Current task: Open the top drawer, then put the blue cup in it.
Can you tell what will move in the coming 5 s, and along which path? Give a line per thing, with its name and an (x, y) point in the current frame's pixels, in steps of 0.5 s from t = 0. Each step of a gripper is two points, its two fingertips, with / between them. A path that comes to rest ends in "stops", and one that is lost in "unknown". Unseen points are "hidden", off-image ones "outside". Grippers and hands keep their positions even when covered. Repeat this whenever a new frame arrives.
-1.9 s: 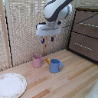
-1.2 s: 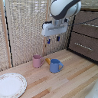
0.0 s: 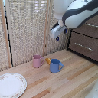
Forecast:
gripper: (64, 33)/(58, 38) (67, 33)/(62, 40) (69, 32)/(65, 40) (73, 29)/(68, 37) (77, 26)/(71, 35) (79, 24)/(73, 33) (85, 23)/(80, 32) (94, 19)/(90, 28) (94, 20)/(90, 29) (93, 24)/(91, 30) (91, 25)/(91, 26)

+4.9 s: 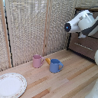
brown fabric drawer: (88, 24) (87, 25) (85, 26) (84, 27) (83, 27) stops
gripper: (92, 24)/(91, 26) (89, 26)/(88, 27) (84, 28)/(83, 29) (80, 31)/(80, 32) (80, 26)/(77, 34) (77, 27)/(73, 36) (72, 32)/(67, 41) (65, 38)/(61, 46) (61, 44)/(56, 51) (62, 48)/(57, 54) (63, 52)/(58, 57)

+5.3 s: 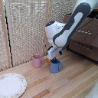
blue cup: (56, 66) (55, 66) (55, 65) (56, 65) (57, 61) (57, 52) (61, 43) (65, 35) (67, 26) (68, 16) (69, 7)
gripper: (61, 54)/(56, 59) (59, 60)/(54, 64) (60, 61)/(54, 64) (60, 63)/(58, 64) (59, 60)/(59, 60) (61, 51)/(60, 51) (65, 42)/(64, 42) (70, 34)/(69, 34) (74, 25)/(73, 25) (74, 17)/(73, 16) (74, 8)/(74, 8)

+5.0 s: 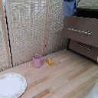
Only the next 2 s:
blue cup: (69, 7) (77, 2) (84, 6) (85, 5) (87, 7)
gripper: (74, 8)/(74, 8) (83, 2)/(82, 2) (90, 6)/(89, 6) (89, 4)/(89, 4) (93, 7)/(93, 7)

